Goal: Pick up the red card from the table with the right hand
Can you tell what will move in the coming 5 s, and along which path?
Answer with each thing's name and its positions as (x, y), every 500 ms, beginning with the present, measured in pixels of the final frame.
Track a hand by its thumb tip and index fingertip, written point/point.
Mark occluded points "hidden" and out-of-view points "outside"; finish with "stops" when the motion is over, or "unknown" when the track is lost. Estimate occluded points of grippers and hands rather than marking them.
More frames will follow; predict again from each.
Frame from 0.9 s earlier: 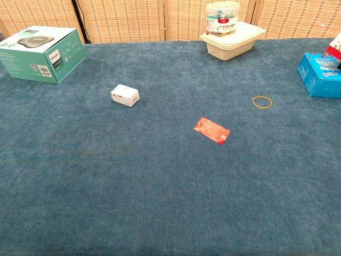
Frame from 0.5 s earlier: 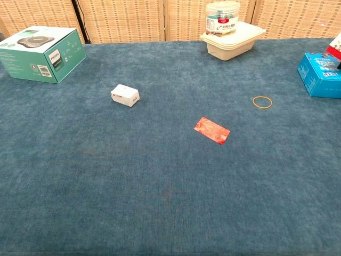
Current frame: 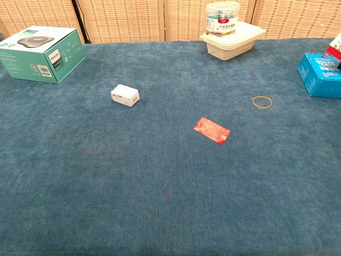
five-fingered robot hand: outside (323, 141)/(274, 77) (253, 146)/(214, 99) (225, 145)/(192, 103) (220, 145)/(188, 104) (219, 146)/(188, 106) (218, 147)/(188, 107) (217, 143)/(192, 107) (217, 141)/(200, 115) (217, 141)/(208, 125) (217, 140)/(211, 129)

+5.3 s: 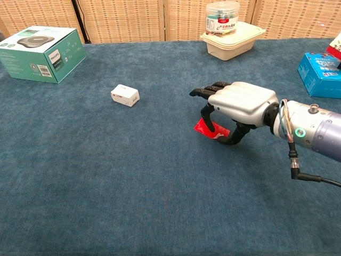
red card: (212, 130) (212, 130) (212, 129) (212, 129) (212, 128) (211, 126) (210, 123) (209, 114) (214, 89) (238, 50) (320, 42)
five-fingered robot hand: (218, 139)/(214, 131) (218, 138)/(216, 132) (218, 137)/(219, 134) (218, 137)/(220, 134) (218, 135)/(221, 132) (217, 128)/(220, 125) (215, 119)/(218, 115) (214, 105)/(217, 101) (221, 79)/(224, 76) (247, 37)/(250, 34) (327, 25)/(332, 20)

